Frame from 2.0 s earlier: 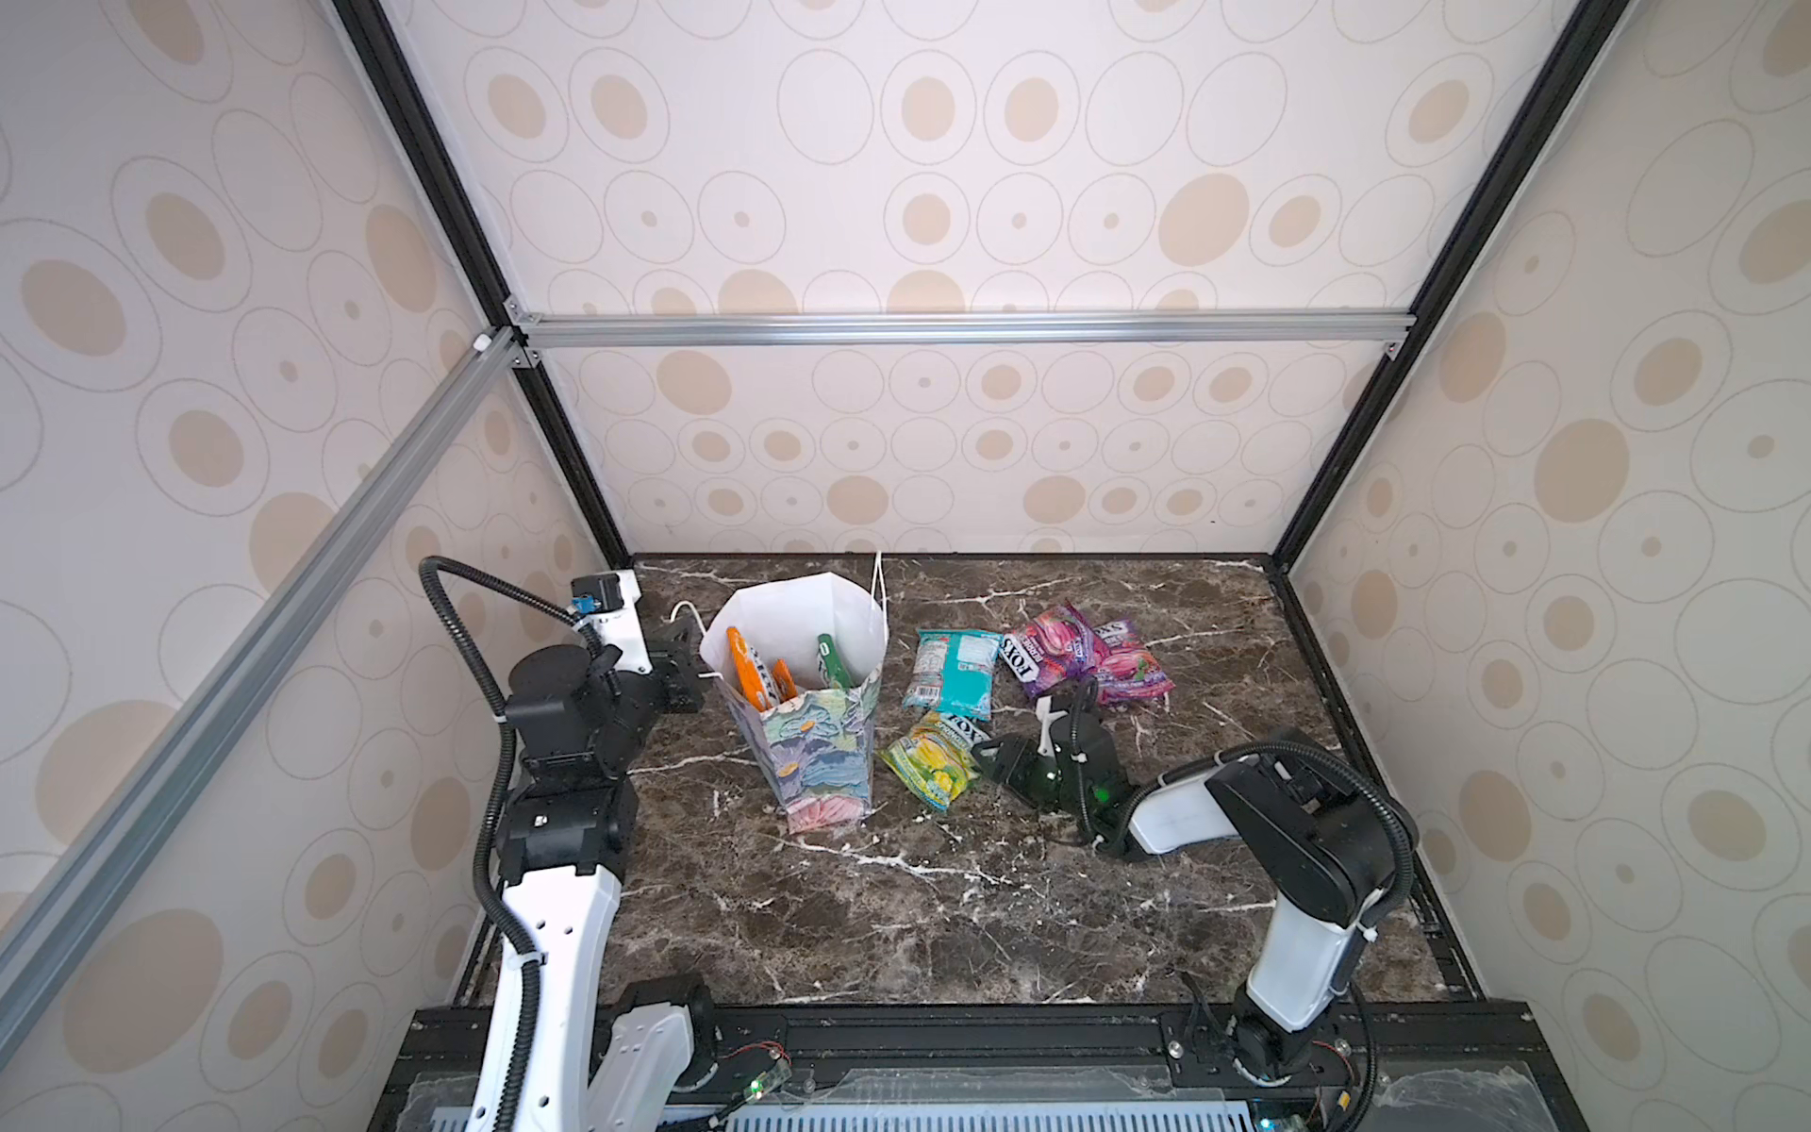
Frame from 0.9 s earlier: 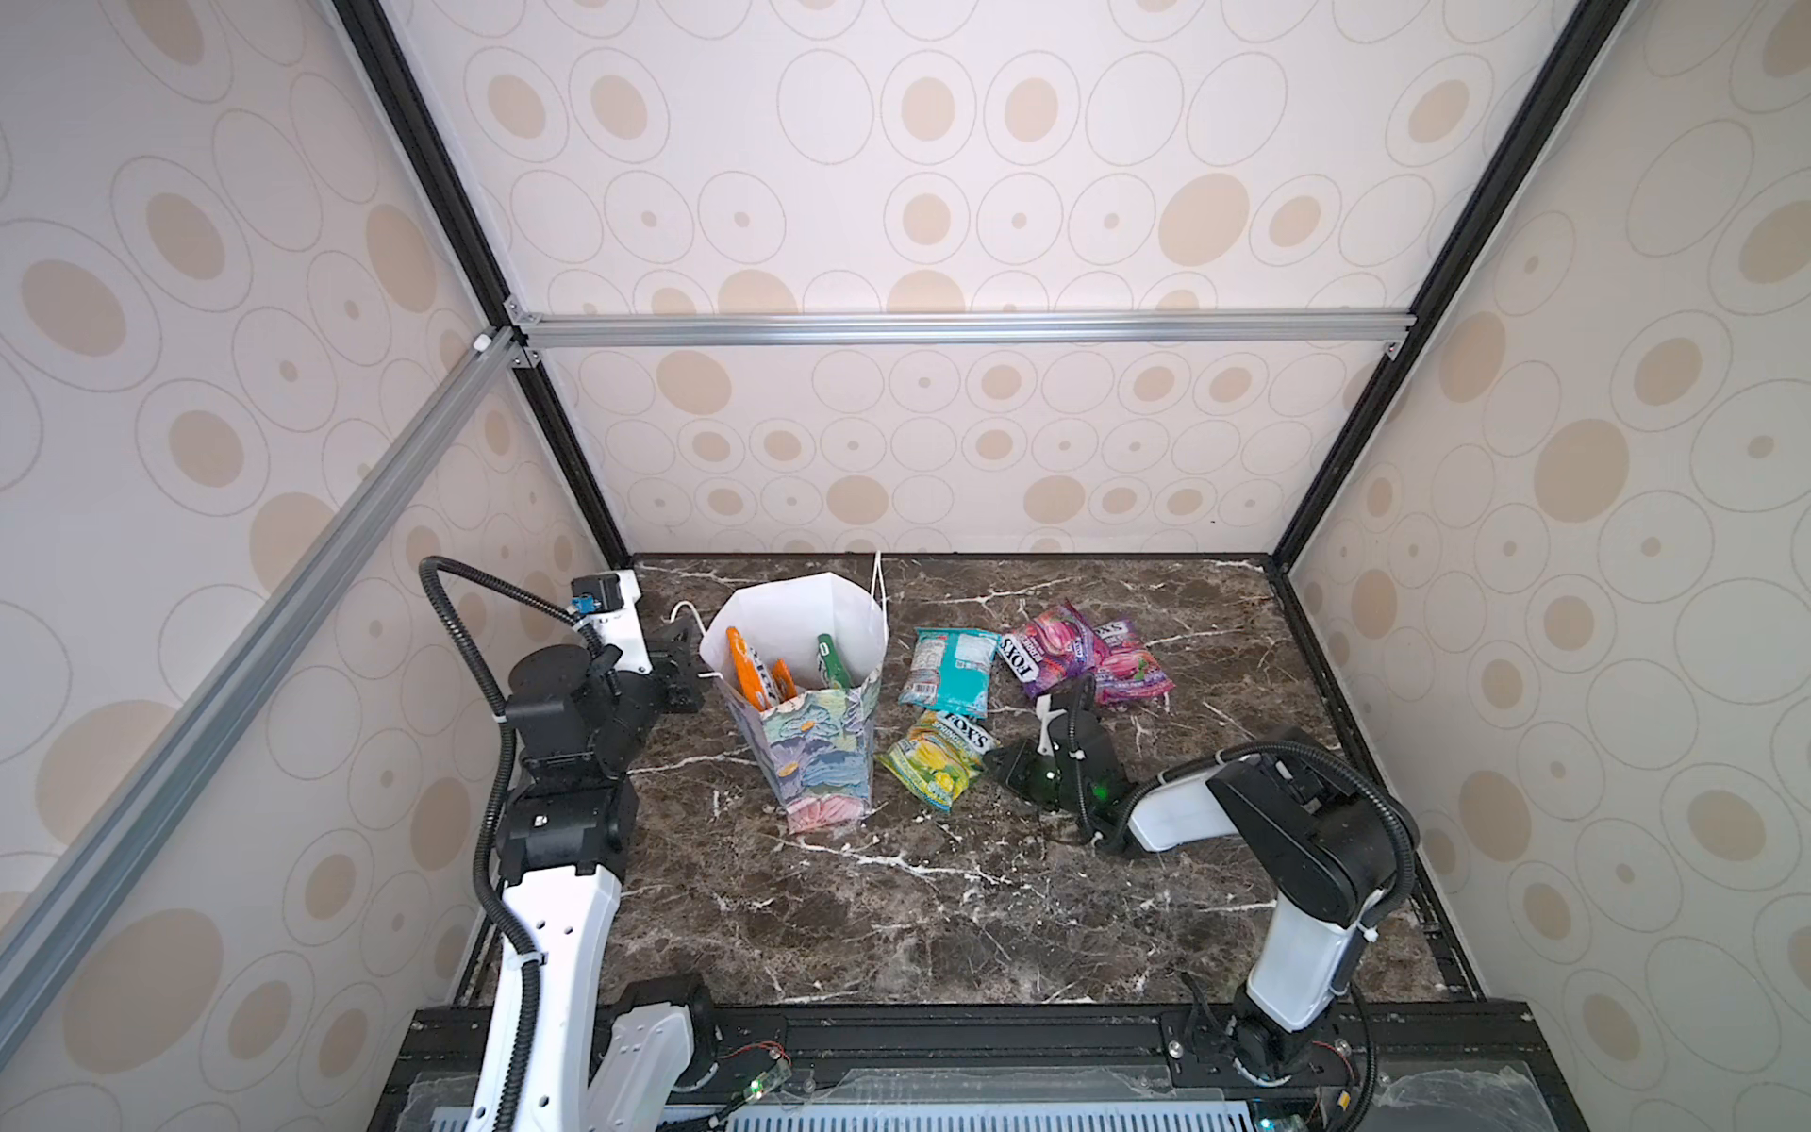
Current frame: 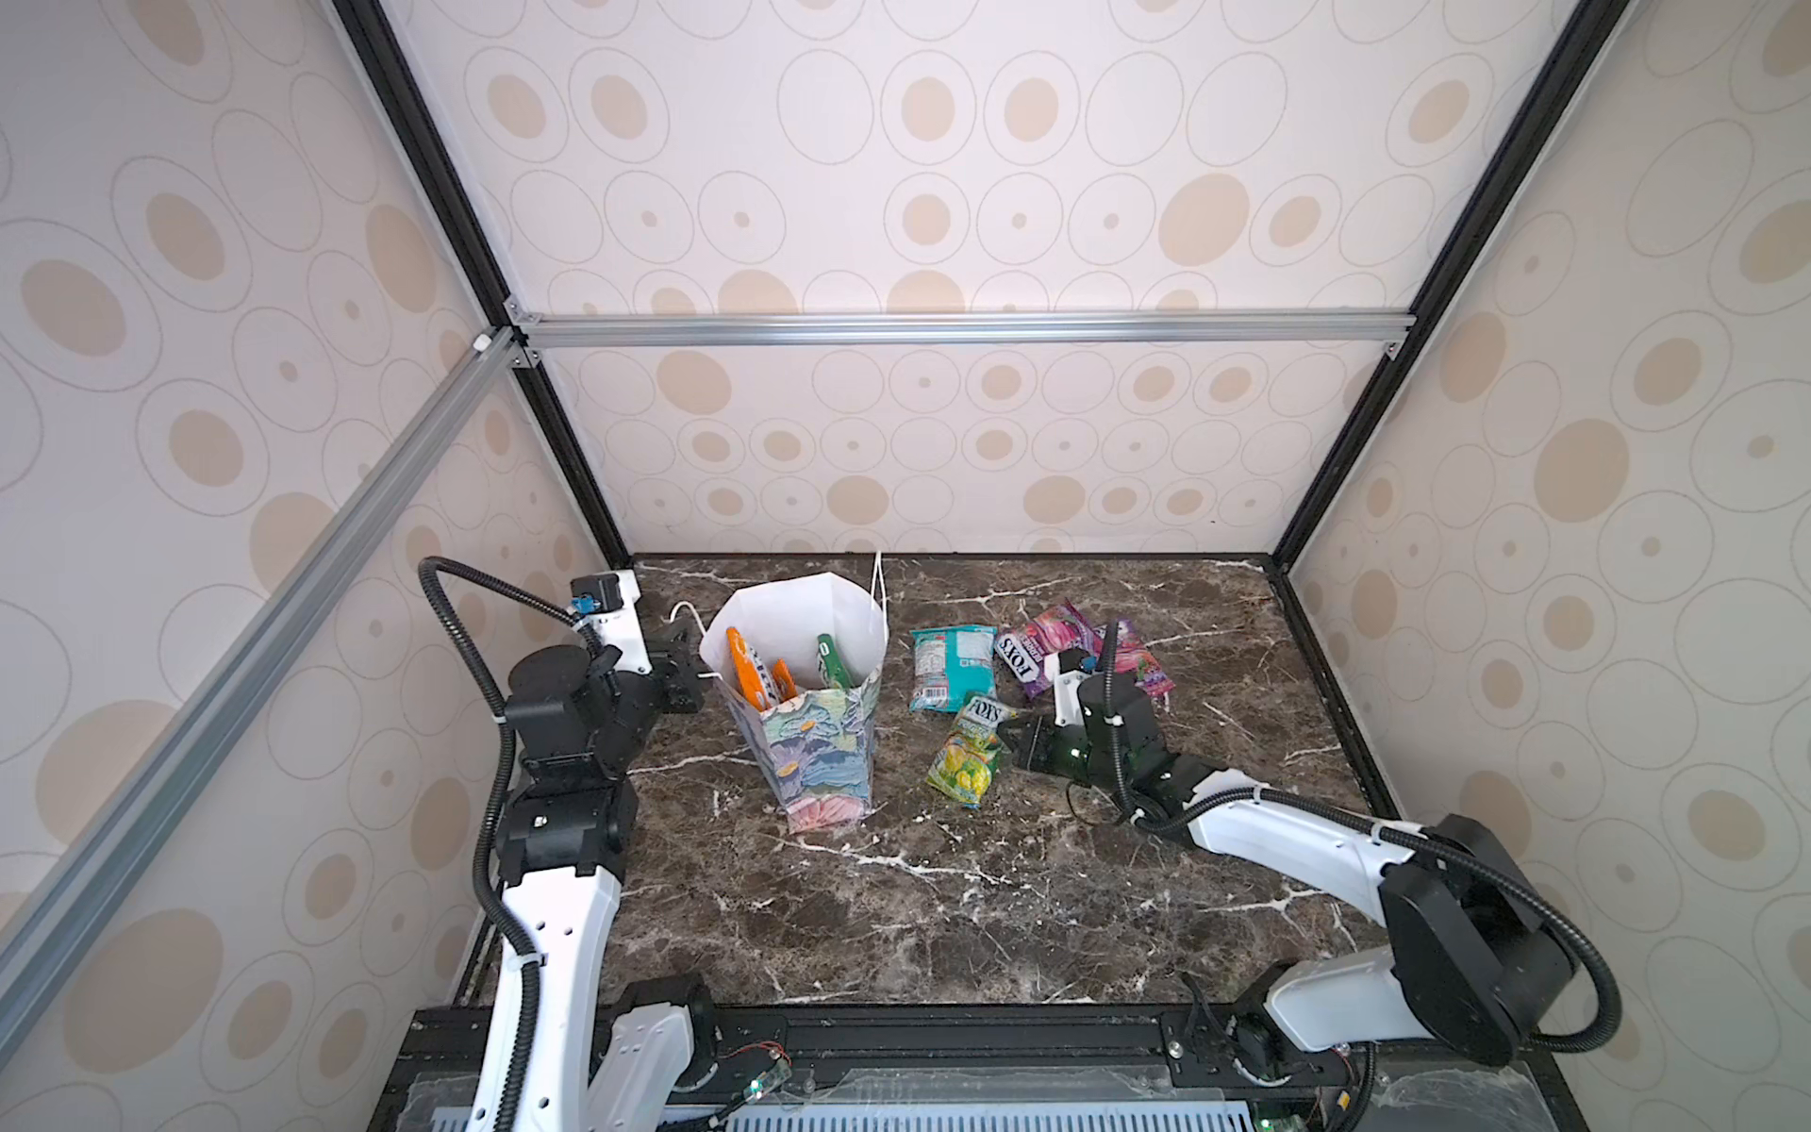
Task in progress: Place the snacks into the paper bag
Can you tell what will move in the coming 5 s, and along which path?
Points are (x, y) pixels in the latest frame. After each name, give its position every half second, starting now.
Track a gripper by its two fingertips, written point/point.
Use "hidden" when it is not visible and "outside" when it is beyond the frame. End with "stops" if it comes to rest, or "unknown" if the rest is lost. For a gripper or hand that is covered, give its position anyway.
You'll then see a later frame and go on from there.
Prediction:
green and yellow Fox's candy packet: (971, 756) (992, 748) (996, 736) (981, 705) (966, 675) (936, 644) (876, 604) (817, 564) (799, 563) (807, 604) (813, 653)
right gripper: (999, 727)/(999, 736) (1005, 721)/(1005, 730) (1005, 713)/(1005, 722) (990, 685)/(990, 693) (976, 657)/(976, 665) (943, 625)/(943, 633) (877, 581)/(877, 590) (821, 540)/(821, 548) (801, 540)/(801, 549) (801, 585)/(802, 594) (801, 638)/(805, 646)

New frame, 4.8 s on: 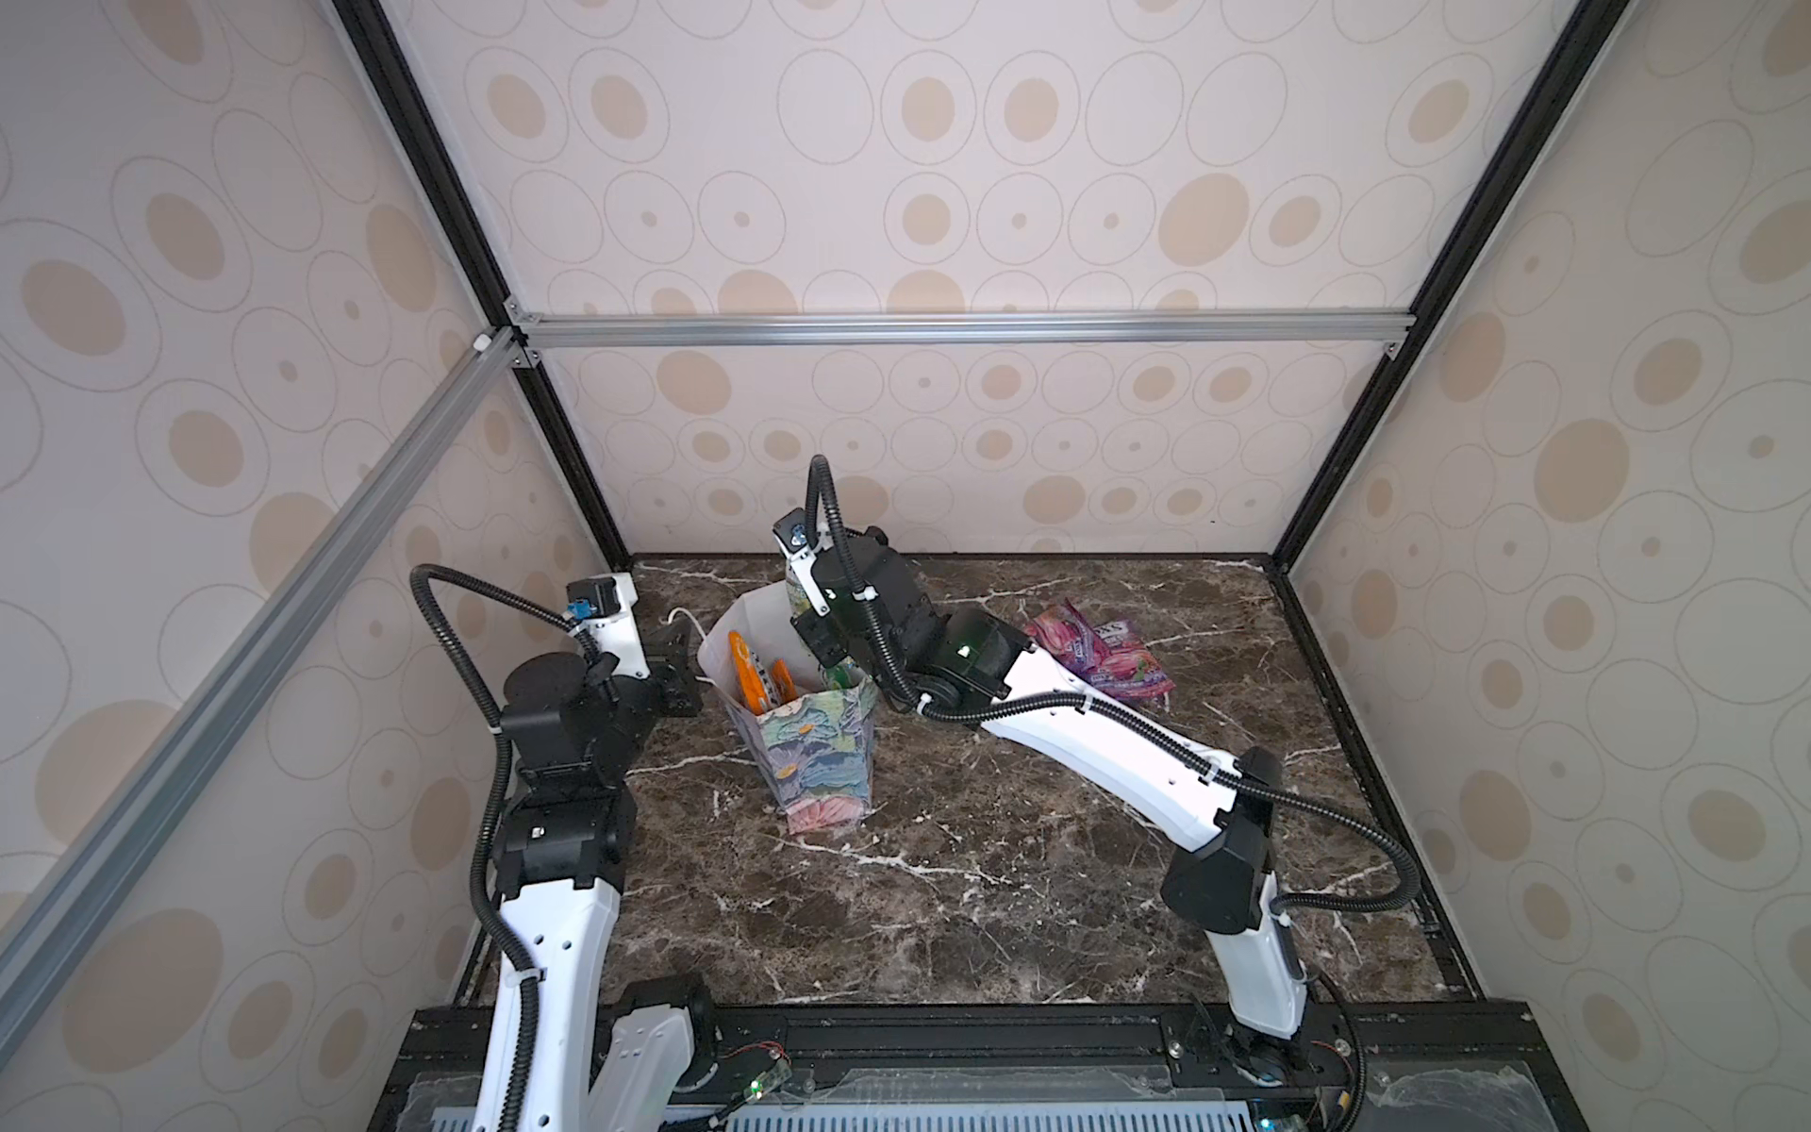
green and yellow Fox's candy packet: (812, 640) (814, 673) (814, 675) (812, 669) (805, 657) (799, 660) (804, 662) (805, 663) (826, 679) (891, 737) (877, 745)
colorful paper bag: (801, 699) (801, 699) (801, 701) (801, 704) (801, 711) (804, 713) (804, 713) (805, 715) (819, 732) (854, 786) (840, 784)
left gripper: (674, 625)/(682, 628) (674, 625)/(682, 628) (676, 628)/(684, 631) (679, 631)/(687, 633) (690, 645)/(701, 648) (693, 671)/(704, 674) (690, 674)/(702, 676) (695, 670)/(706, 674) (706, 666)/(718, 671) (714, 682)/(728, 688) (719, 693)/(741, 699)
right gripper: (801, 623)/(804, 631) (801, 660)/(806, 669) (788, 645)/(795, 656) (773, 617)/(781, 631) (790, 638)/(808, 657) (798, 644)/(817, 661) (844, 591)/(850, 600) (861, 597)/(866, 606) (903, 616)/(906, 624) (938, 649)/(944, 659) (871, 678)/(889, 696)

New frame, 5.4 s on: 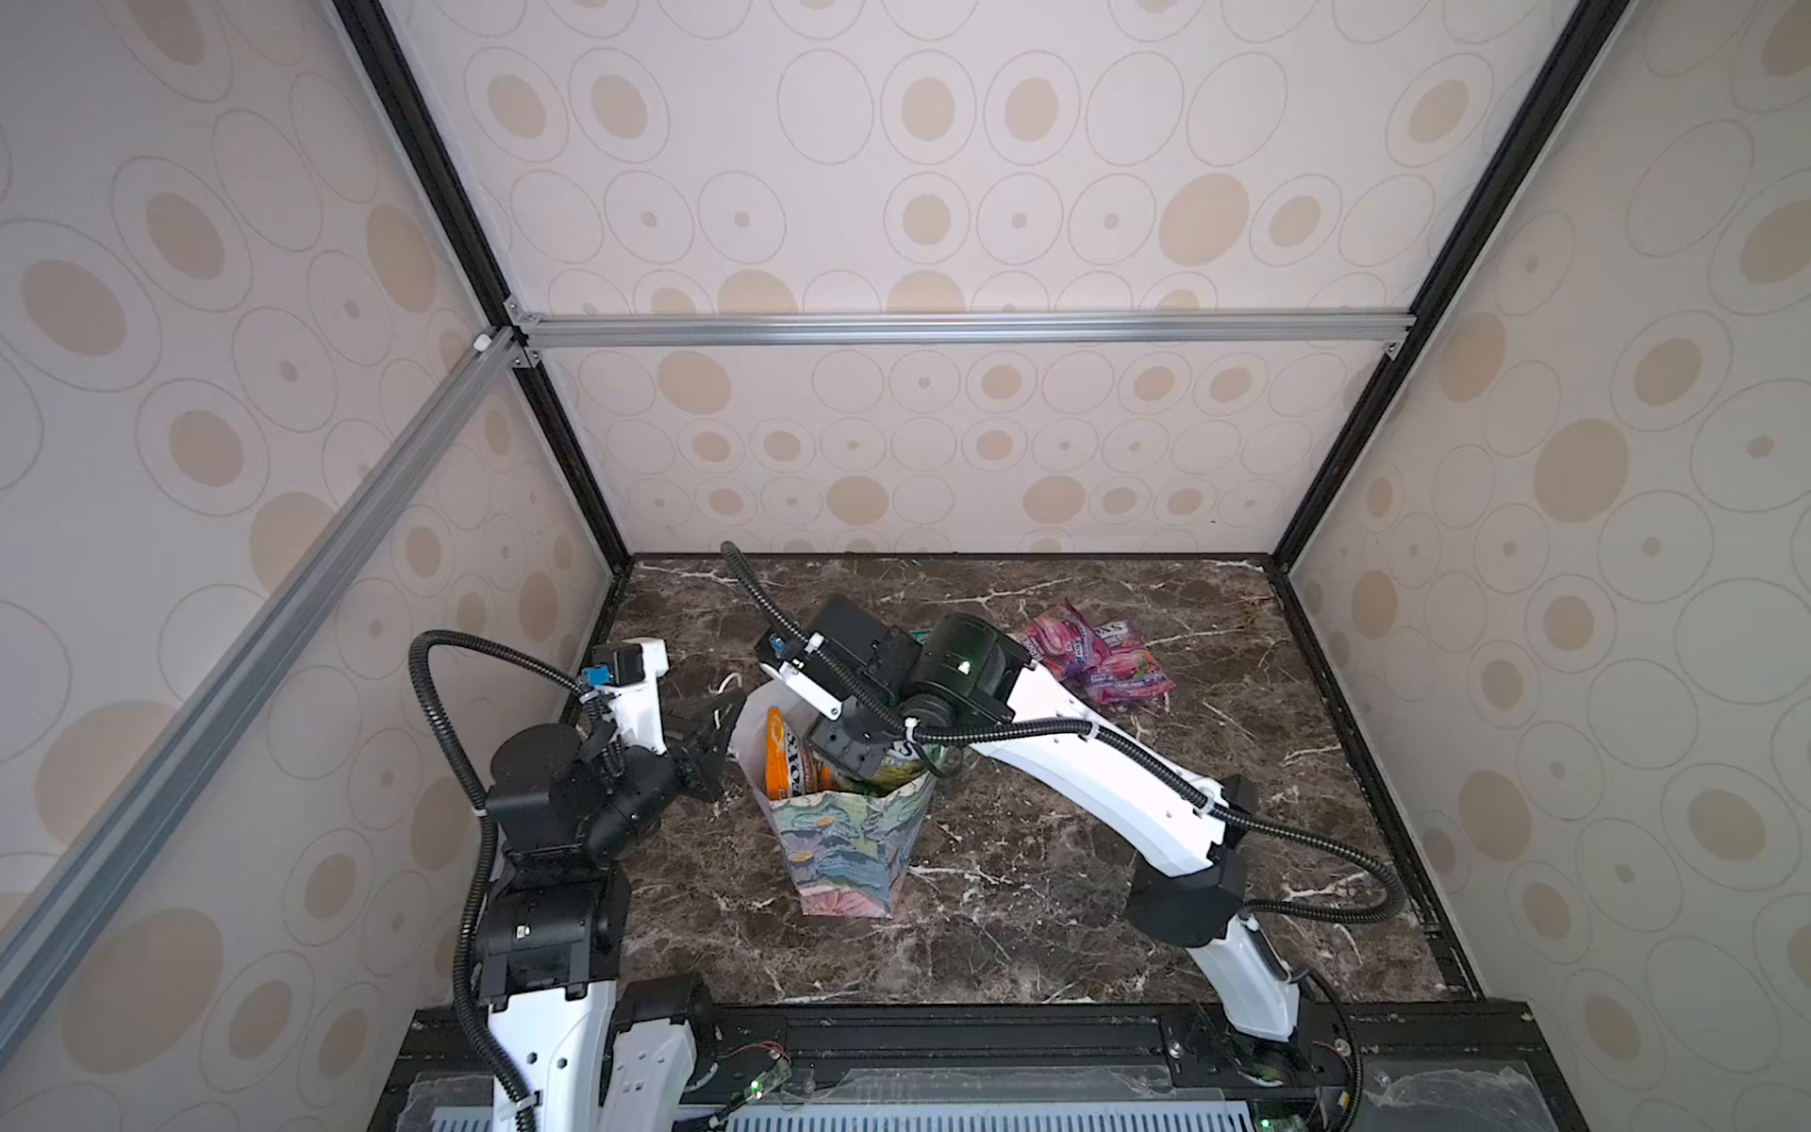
right gripper: (812, 741)/(823, 753) (825, 725)/(836, 737) (828, 727)/(840, 738) (829, 725)/(840, 736) (840, 704)/(852, 715) (805, 751)/(821, 765) (949, 667)/(962, 692) (1038, 685)/(1047, 707) (1010, 693)/(1016, 716) (986, 701)/(992, 721) (982, 703)/(984, 722)

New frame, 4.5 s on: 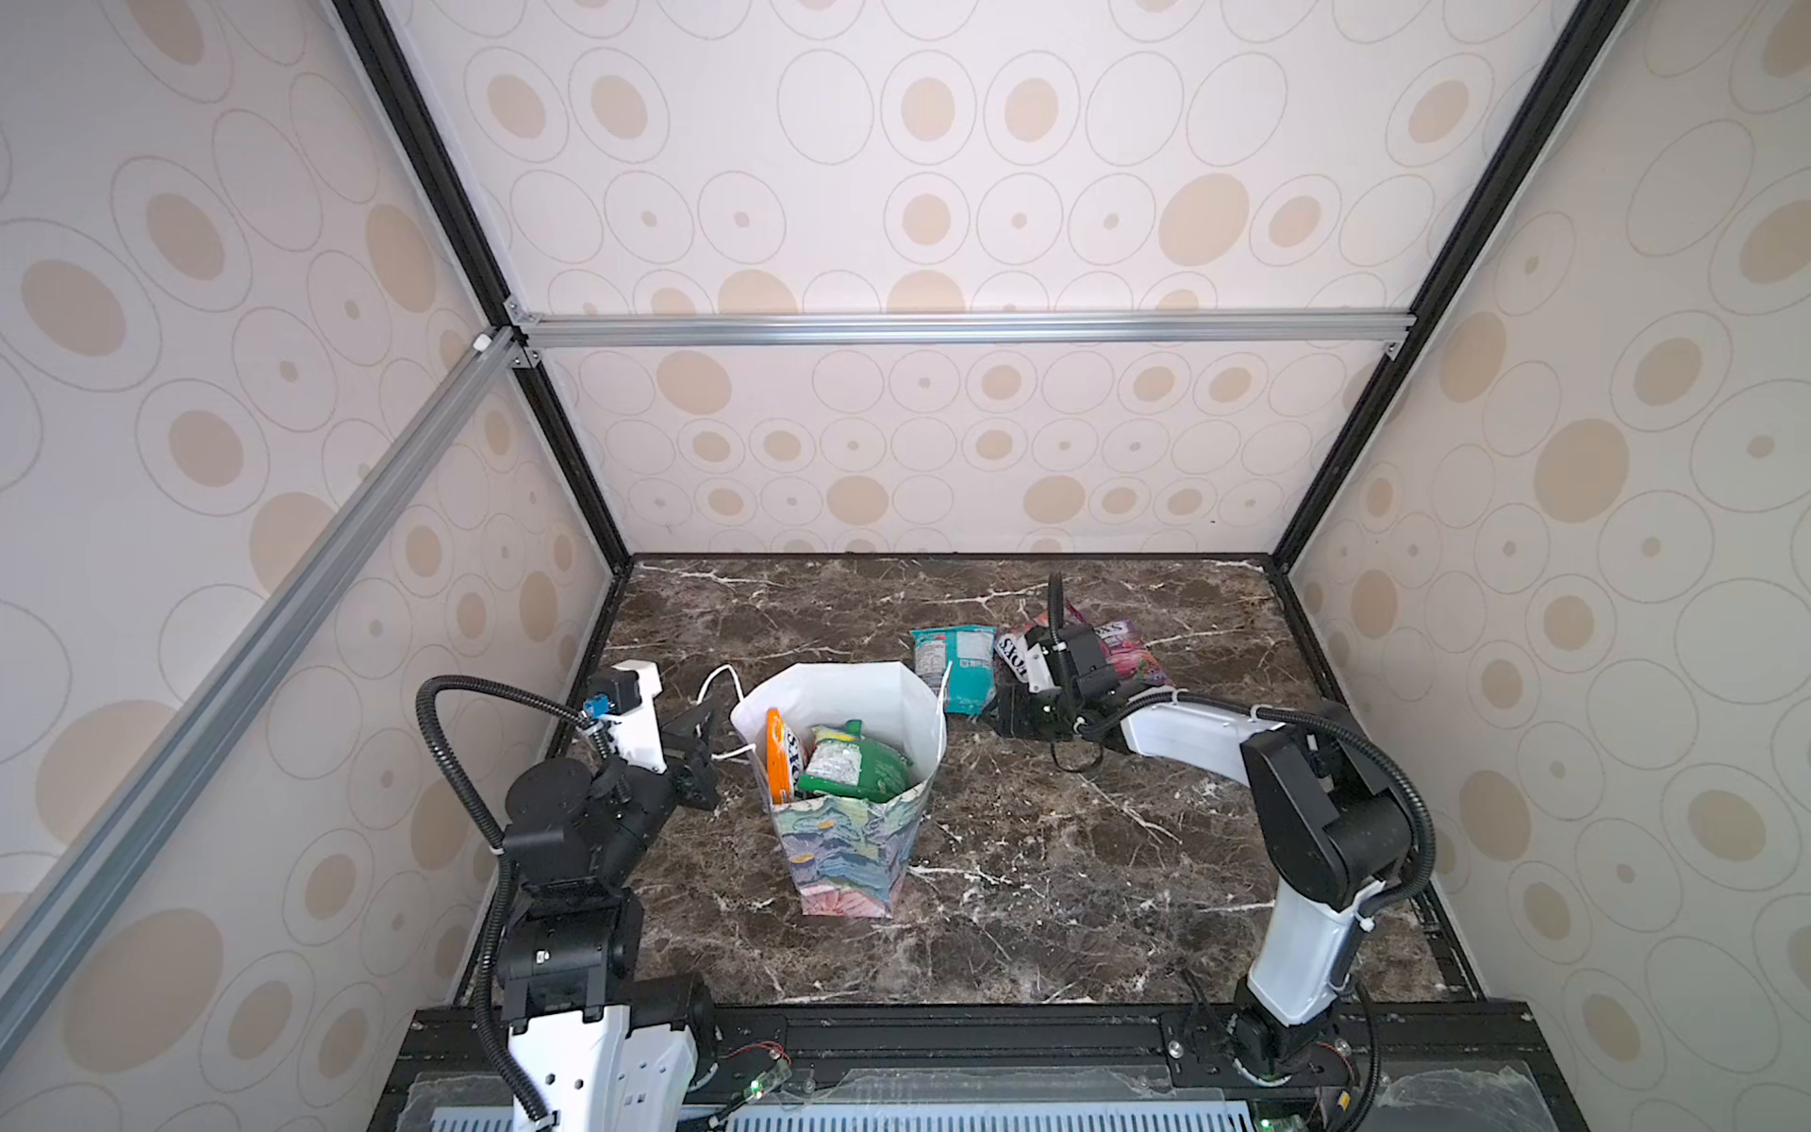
teal snack packet: (954, 671) (954, 671) (954, 671) (954, 671) (961, 671) (987, 671) (1002, 687) (1012, 725) stops
right gripper: (985, 702)/(990, 722) (981, 704)/(984, 722) (980, 706)/(980, 721) (983, 710)/(983, 719) (994, 710)/(994, 718) (1010, 697)/(1010, 706) (1026, 671)/(1026, 682) (1036, 676)/(1040, 695) (1046, 739)/(1048, 761) (1042, 763)/(1038, 786) (1042, 757)/(1038, 780)

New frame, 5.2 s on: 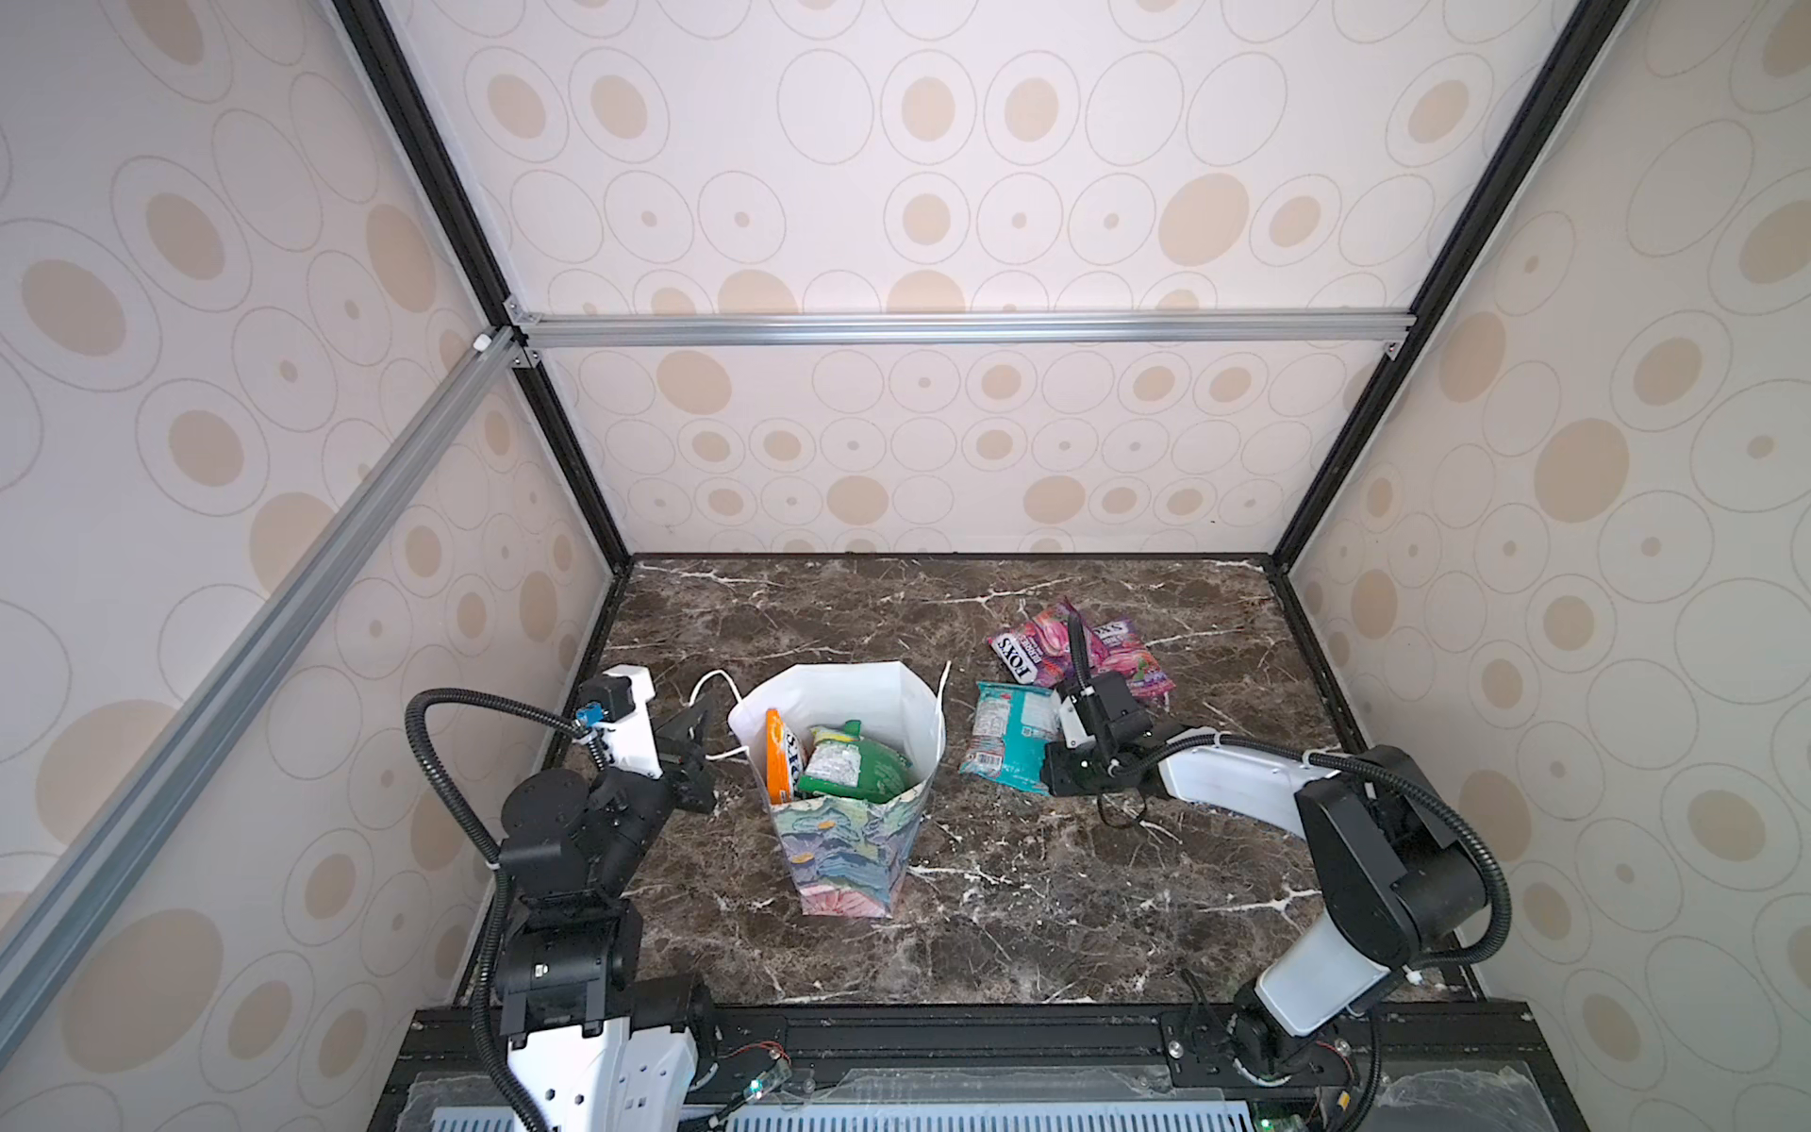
teal snack packet: (1010, 736) (1009, 735) (1008, 733) (1007, 733) (1007, 733) (1005, 730) (1010, 724) (1047, 676) (1032, 650) (1005, 618) (948, 587)
right gripper: (1044, 756)/(1041, 778) (1049, 732)/(1046, 755) (1054, 708)/(1051, 731) (1050, 695)/(1052, 718) (1040, 689)/(1050, 712) (1038, 691)/(1041, 699) (1047, 679)/(1050, 688) (1044, 637)/(1047, 645) (1044, 594)/(1046, 602) (1015, 558)/(1018, 567) (957, 525)/(960, 533)

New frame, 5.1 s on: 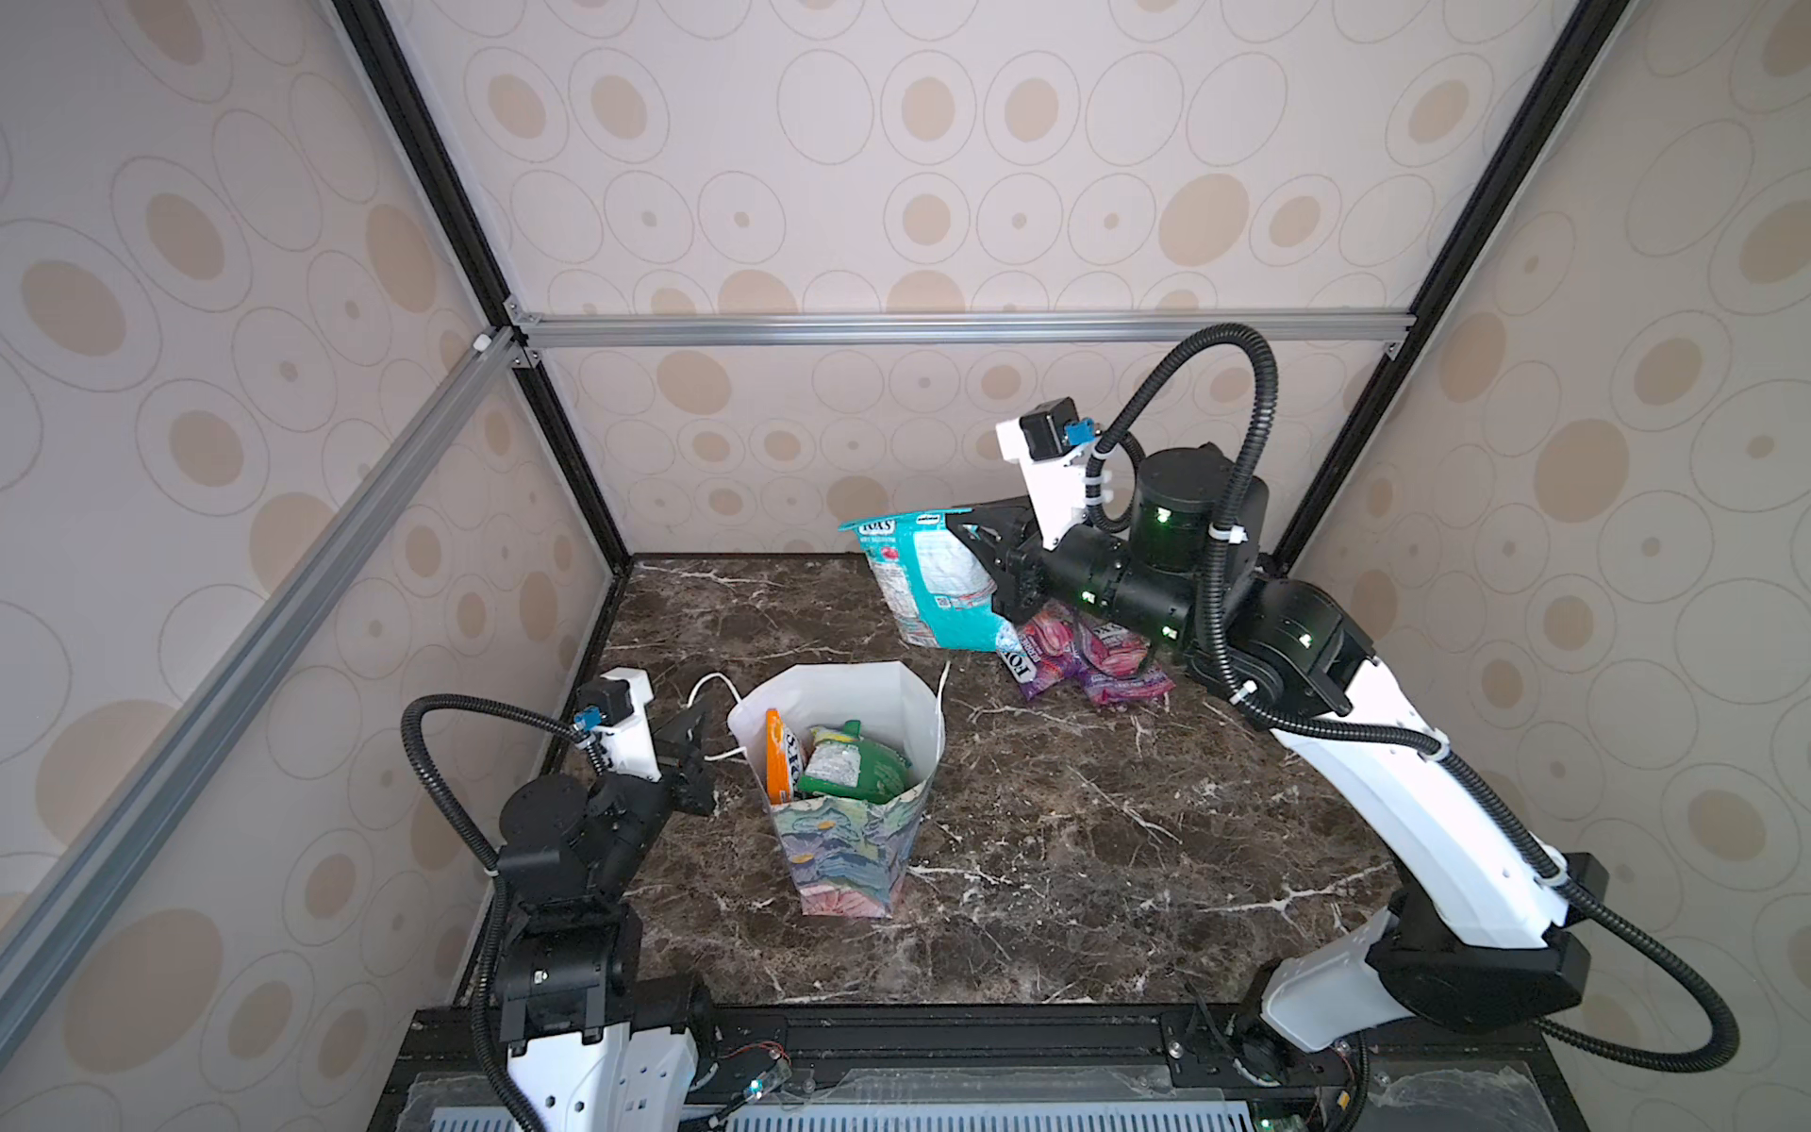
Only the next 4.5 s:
teal snack packet: (937, 580) (877, 607) (847, 630) (829, 647) (836, 695) (834, 729) (825, 739) (842, 746) stops
right gripper: (945, 518)/(948, 526) (880, 546)/(883, 554) (841, 572)/(844, 581) (819, 588)/(822, 596) (817, 636)/(820, 644) (812, 671)/(815, 679) (811, 683)/(814, 693) (822, 680)/(834, 697) (809, 700)/(829, 721) (822, 735)/(842, 755)

